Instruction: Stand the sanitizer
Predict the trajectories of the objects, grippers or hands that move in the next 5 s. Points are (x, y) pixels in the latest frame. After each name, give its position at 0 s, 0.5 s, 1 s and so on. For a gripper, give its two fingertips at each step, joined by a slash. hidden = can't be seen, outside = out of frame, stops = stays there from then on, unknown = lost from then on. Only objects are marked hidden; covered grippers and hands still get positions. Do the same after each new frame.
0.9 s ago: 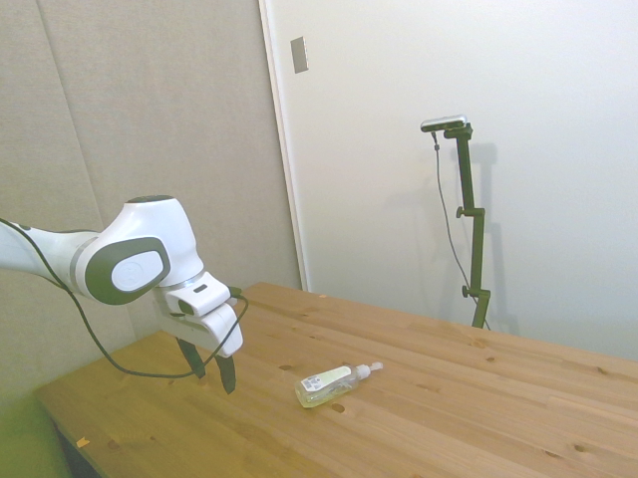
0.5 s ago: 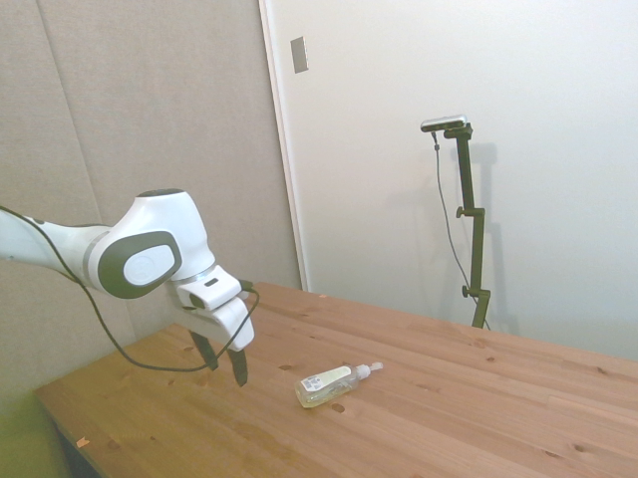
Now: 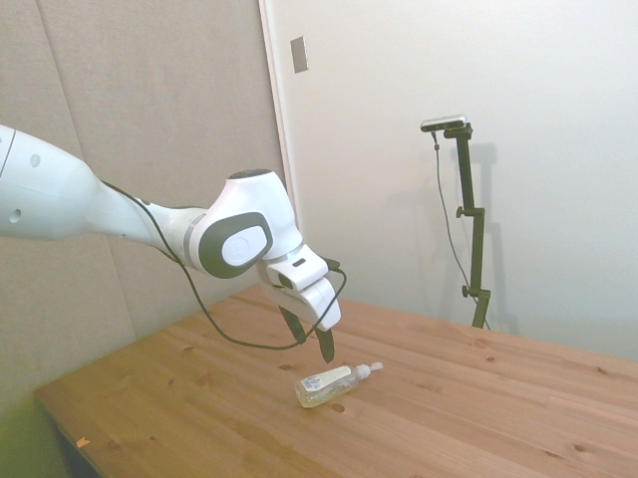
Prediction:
clear sanitizer pump bottle: (332, 384) (332, 384) (332, 384) (332, 384) (332, 384) (333, 384) (345, 374) (365, 344) (374, 326) stops
gripper: (329, 355)/(305, 339) (371, 360)/(348, 343) (383, 373)/(360, 357) (384, 380)/(362, 363) (382, 381)/(362, 364) (376, 378)/(365, 369) (372, 372)/(368, 369) (387, 312)/(383, 309) (379, 291)/(376, 288) (380, 299)/(377, 296) (380, 300)/(376, 297)

